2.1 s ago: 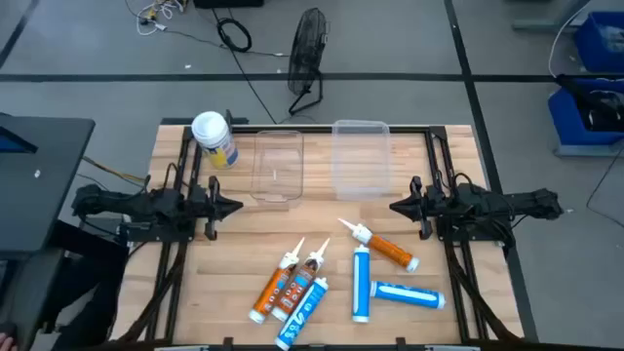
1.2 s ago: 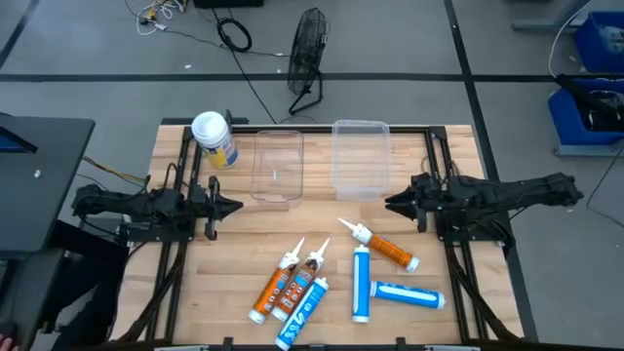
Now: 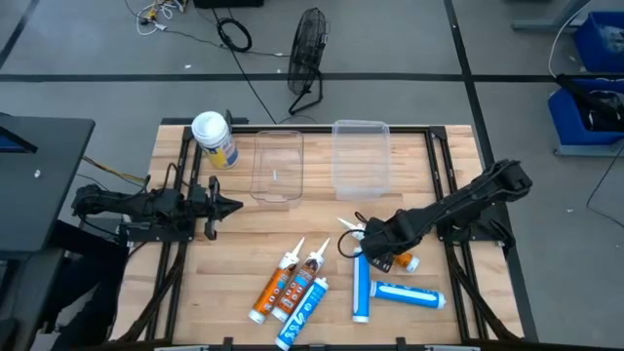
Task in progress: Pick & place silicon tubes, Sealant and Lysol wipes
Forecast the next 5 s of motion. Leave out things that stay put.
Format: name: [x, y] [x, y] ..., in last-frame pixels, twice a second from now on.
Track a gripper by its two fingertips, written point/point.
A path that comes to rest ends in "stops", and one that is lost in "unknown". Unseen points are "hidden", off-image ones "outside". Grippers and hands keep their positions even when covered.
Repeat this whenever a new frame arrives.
orange sealant tube: [382, 246] [381, 247] [379, 249] [371, 243] [360, 235] [338, 219] [324, 208] [321, 207] stops
blue silicone tube: [361, 284] [359, 284] [356, 284] [349, 284] [342, 284] [339, 284] [337, 284] [338, 284] [341, 284] [344, 284] [347, 284]
robot's left gripper: [243, 205]/[243, 206] [243, 205]/[243, 206] [243, 203]/[243, 204] [242, 203]/[242, 204] [241, 201]/[238, 213] [234, 193]/[232, 207] [242, 188]/[241, 203] [273, 176]/[272, 192] [304, 182]/[302, 197] [304, 192]/[302, 199] [303, 194]/[303, 197]
robot's right gripper: [382, 253]/[392, 235] [379, 258]/[388, 241] [378, 257]/[383, 247] [369, 253]/[375, 242] [359, 246]/[364, 234] [336, 235]/[340, 222] [318, 220]/[321, 206] [316, 219]/[317, 205] stops

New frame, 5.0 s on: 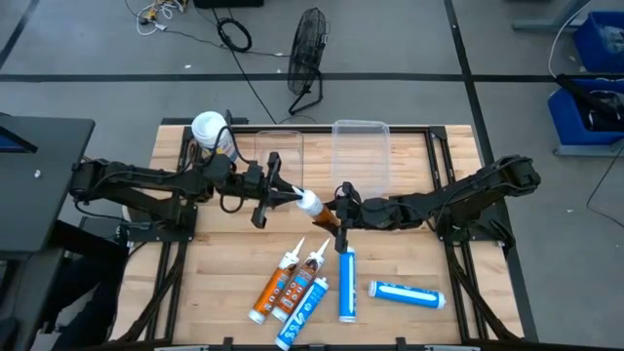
orange sealant tube: [319, 210] [314, 203] [297, 186] [286, 160] [279, 142] [283, 142] stops
robot's left gripper: [303, 194]/[303, 197] [299, 186]/[298, 189] [286, 170]/[286, 173] [278, 142]/[279, 144] [278, 123]/[279, 126] [287, 121]/[288, 123] [289, 119]/[290, 121] [288, 121]/[290, 123] [288, 121]/[290, 124] [281, 117]/[286, 125] [269, 150]/[274, 161]
robot's right gripper: [312, 219]/[315, 206] [309, 213]/[314, 192] [312, 206]/[318, 184] [313, 209]/[319, 187] [313, 209]/[319, 188] [313, 210]/[319, 188] [314, 211]/[319, 190] [314, 212]/[319, 190] [314, 212]/[319, 190] [315, 213]/[320, 191] [317, 219]/[322, 197]

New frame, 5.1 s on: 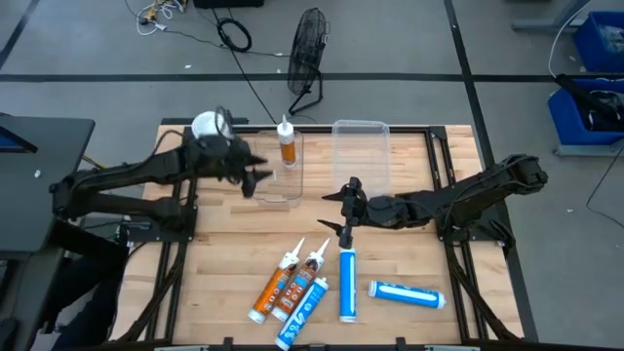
orange sealant tube: [276, 284] [276, 284] [276, 284] [276, 284] [276, 284] [276, 280] [272, 277] [272, 277] [273, 277] [274, 276] [277, 269]
robot's left gripper: [269, 165]/[274, 175] [262, 230]/[268, 240] [261, 272]/[268, 280] [270, 294]/[276, 300] [270, 306]/[275, 312] [265, 301]/[277, 313] [251, 288]/[260, 298] [252, 285]/[260, 295] [253, 283]/[262, 299] [255, 281]/[263, 296] [257, 275]/[263, 287]
robot's right gripper: [318, 220]/[322, 198] [321, 222]/[325, 200] [326, 220]/[331, 199] stops

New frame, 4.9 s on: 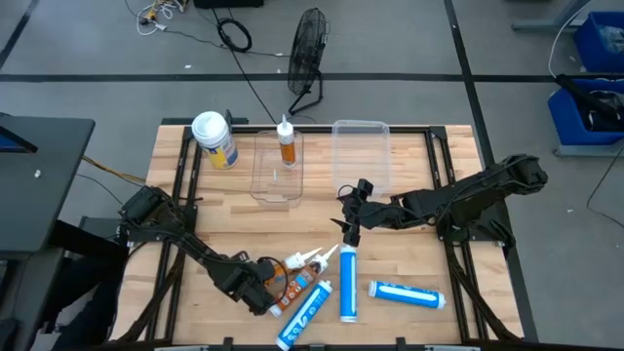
orange sealant tube: [275, 273] [283, 254] [289, 241] [301, 233] [308, 230] [315, 227] [318, 225] [319, 224] [319, 221] [317, 217] [310, 214]
blue silicone tube: [348, 284] [349, 284] [349, 284] [349, 284] [349, 284] [349, 284] [349, 284] [349, 284] [353, 285] [360, 286] [364, 287]
robot's left gripper: [256, 276]/[262, 289] [264, 259]/[271, 271] [276, 244]/[283, 257] [295, 232]/[301, 247] [305, 228]/[310, 244] [307, 225]/[312, 240] [310, 225]/[315, 241] [310, 224]/[316, 242] [287, 219]/[294, 237] [268, 221]/[276, 238] [270, 217]/[278, 234]
robot's right gripper: [331, 218]/[337, 198] [325, 216]/[332, 196] [337, 211]/[342, 187] [349, 219]/[346, 194] [352, 220]/[346, 196] [351, 212]/[348, 201] [349, 208]/[349, 206] [348, 206]/[348, 205] [346, 198]/[346, 198] [344, 207]/[344, 207] [329, 232]/[330, 219]

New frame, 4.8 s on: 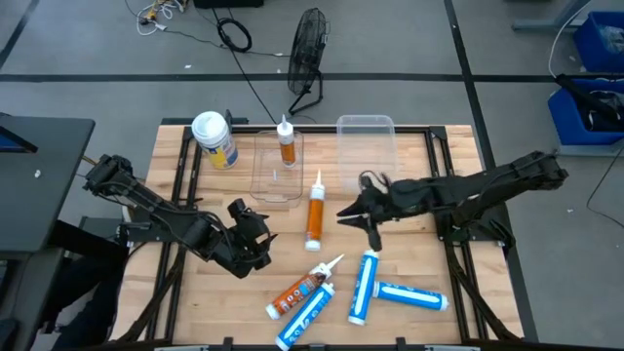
orange sealant tube: [316, 214] [303, 214] [303, 214] [303, 214] [305, 214] [308, 215] [312, 226] [315, 224] [327, 225] [335, 226] [338, 226]
robot's left gripper: [269, 218]/[278, 235] [270, 216]/[279, 233] [288, 222]/[298, 236] [291, 214]/[307, 225] [292, 225]/[308, 235] [293, 230]/[302, 238] [294, 241]/[303, 250] [298, 239]/[306, 249] [310, 235]/[317, 248] [323, 233]/[329, 249] [327, 230]/[333, 247]
robot's right gripper: [337, 222]/[336, 215] [320, 239]/[327, 224] [331, 236]/[341, 219] [347, 237]/[358, 219] [349, 237]/[359, 218] [349, 236]/[360, 218] [349, 235]/[359, 217] [353, 228]/[364, 208] [369, 220]/[379, 198] [373, 229]/[378, 200] [372, 224]/[371, 195]

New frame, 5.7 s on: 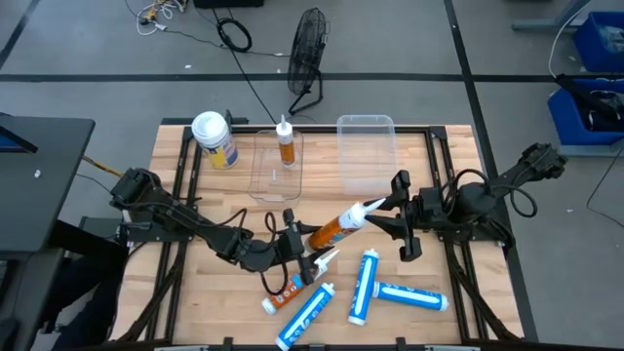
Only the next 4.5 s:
orange sealant tube: [341, 227] [342, 227] [337, 213] [332, 199] [321, 186] [305, 173] [289, 160] [284, 164] stops
robot's left gripper: [328, 227]/[334, 244] [328, 227]/[334, 243] [324, 220]/[333, 242] [302, 222]/[311, 239] [287, 229]/[294, 241] [266, 228]/[273, 241] [258, 224]/[264, 238] stops
robot's right gripper: [365, 217]/[364, 206] [364, 212]/[364, 210] [361, 206]/[361, 203] [349, 184]/[350, 182] [317, 166]/[318, 163] [289, 143]/[290, 141] [282, 138]/[282, 136] [276, 147]/[277, 145] stops

